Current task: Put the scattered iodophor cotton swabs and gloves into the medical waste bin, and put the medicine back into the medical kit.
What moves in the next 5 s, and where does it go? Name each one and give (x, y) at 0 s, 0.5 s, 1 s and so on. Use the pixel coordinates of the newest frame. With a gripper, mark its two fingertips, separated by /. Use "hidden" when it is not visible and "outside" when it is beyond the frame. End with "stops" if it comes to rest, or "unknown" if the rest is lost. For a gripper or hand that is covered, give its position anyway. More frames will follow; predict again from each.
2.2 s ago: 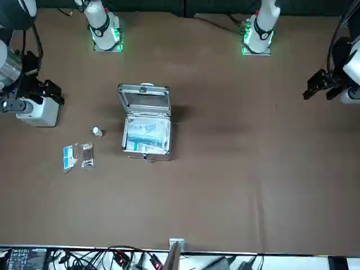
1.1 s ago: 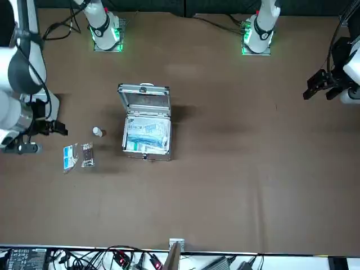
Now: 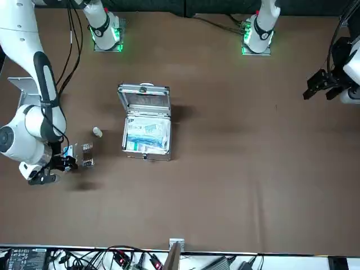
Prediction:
blue and white glove packet: (70, 158) (70, 158) (69, 158) (69, 157) (69, 157) (46, 138) (23, 120) (25, 111) (32, 106) hidden hidden
left gripper: (77, 168)/(64, 169) (76, 168)/(64, 169) (75, 167)/(65, 168) (74, 167)/(67, 168) (73, 167)/(69, 167) (52, 147)/(48, 148) (30, 128)/(27, 129) (32, 120)/(29, 121) (40, 117)/(35, 118) (43, 121)/(29, 123) (64, 138)/(48, 142)

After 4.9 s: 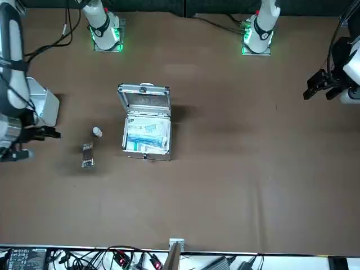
clear packet of iodophor swabs: (88, 155) (88, 155) (88, 155) (88, 155) (88, 155) (89, 153) (90, 151) (81, 152) (61, 146) (43, 126) (37, 115)
left gripper: (61, 136)/(44, 139) (80, 149)/(67, 154) (93, 155)/(85, 161) (96, 155)/(88, 162) (97, 155)/(89, 162) (95, 155)/(89, 160) (92, 155)/(89, 158) (79, 155)/(76, 157) (54, 148)/(52, 151) (36, 130)/(33, 133) (30, 118)/(27, 121)

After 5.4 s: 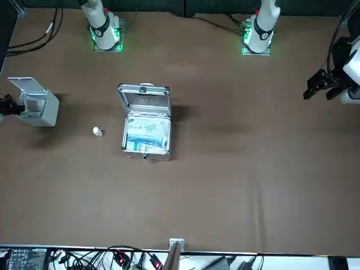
clear packet of iodophor swabs: (31, 105) hidden hidden hidden hidden hidden hidden (37, 115) stops
left gripper: (25, 107)/(22, 110) (32, 114)/(24, 122) (41, 120)/(26, 133) (53, 123)/(37, 132) (69, 123)/(51, 128) (84, 124)/(67, 126) (94, 127)/(78, 128) (103, 130)/(89, 130) (103, 131)/(91, 132) stops

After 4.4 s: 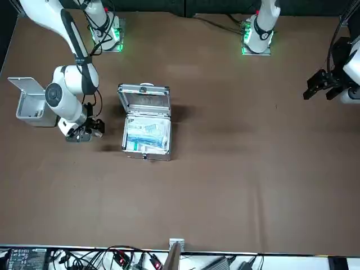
small white medicine bottle: (97, 132) (97, 132) (97, 132) (97, 132) (94, 134) (97, 137) (107, 139) (122, 141) (137, 144) (146, 146) (151, 147)
left gripper: (103, 133)/(92, 133) (103, 133)/(92, 133) (102, 134)/(93, 133) (101, 134)/(93, 133) (98, 136)/(90, 135) (101, 138)/(93, 136) (111, 140)/(103, 138) (126, 142)/(118, 141) (140, 145)/(133, 143) (149, 147)/(142, 145) (154, 147)/(147, 146)

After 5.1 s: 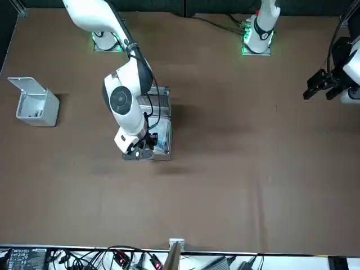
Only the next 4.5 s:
left gripper: (155, 147)/(147, 146) (154, 147)/(147, 145) (154, 146)/(147, 144) (153, 145)/(146, 144) (152, 146)/(142, 144) (151, 146)/(139, 144) (140, 145)/(124, 144) (111, 134)/(91, 133) (87, 114)/(65, 112) (76, 103)/(54, 102)

